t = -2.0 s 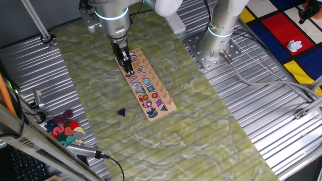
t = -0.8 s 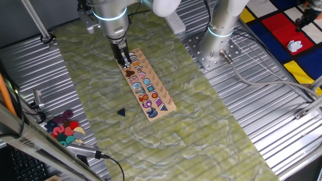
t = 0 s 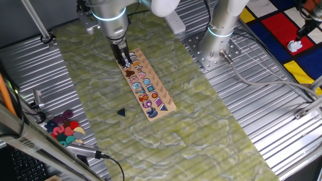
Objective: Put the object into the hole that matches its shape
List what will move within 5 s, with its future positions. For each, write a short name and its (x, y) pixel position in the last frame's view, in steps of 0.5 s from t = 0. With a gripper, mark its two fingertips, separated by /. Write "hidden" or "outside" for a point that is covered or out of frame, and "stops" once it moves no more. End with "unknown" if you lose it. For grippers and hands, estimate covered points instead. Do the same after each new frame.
gripper: (125, 68)/(125, 68) (124, 72)/(124, 72) (119, 88)/(119, 88) (117, 99)/(117, 99) (118, 102)/(118, 102) (119, 101)/(119, 101) (118, 101)/(118, 101) (118, 102)/(118, 102) (119, 103)/(119, 103) (120, 110)/(120, 110) (123, 113)/(120, 106)

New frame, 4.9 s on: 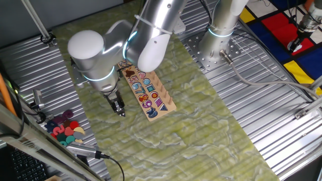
dark blue triangle piece: (122, 113) (122, 113) (122, 113) (122, 113) (122, 113) (122, 113) (122, 113) (122, 113) (121, 111) (126, 112) (138, 110)
small white toy: (294, 46) (296, 45) (298, 44) (302, 37) (306, 30) (309, 23) (313, 16) (318, 9) (318, 9) (319, 6) (321, 3)
gripper: (122, 112)/(120, 107) (124, 113)/(122, 106) (125, 115)/(123, 108) (125, 116)/(122, 109) (125, 117)/(123, 109) (125, 117)/(123, 110) (125, 117)/(123, 110) (125, 116)/(123, 110) (124, 115)/(122, 109) (128, 115)/(125, 109) (139, 114)/(136, 108)

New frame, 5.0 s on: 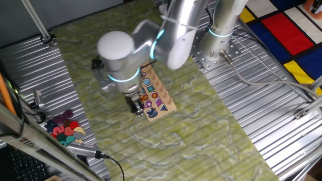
dark blue triangle piece: (138, 110) (149, 108) (156, 107) (158, 107) (158, 107) (158, 107) (158, 107) (160, 107) stops
gripper: (137, 114)/(134, 109) (147, 112)/(143, 107) (155, 111)/(151, 106) (157, 110)/(154, 105) (158, 110)/(154, 105) (158, 110)/(154, 105) (158, 110)/(154, 105) (158, 110)/(154, 105) (160, 109)/(156, 104) (162, 108)/(158, 103) (163, 108)/(159, 104)

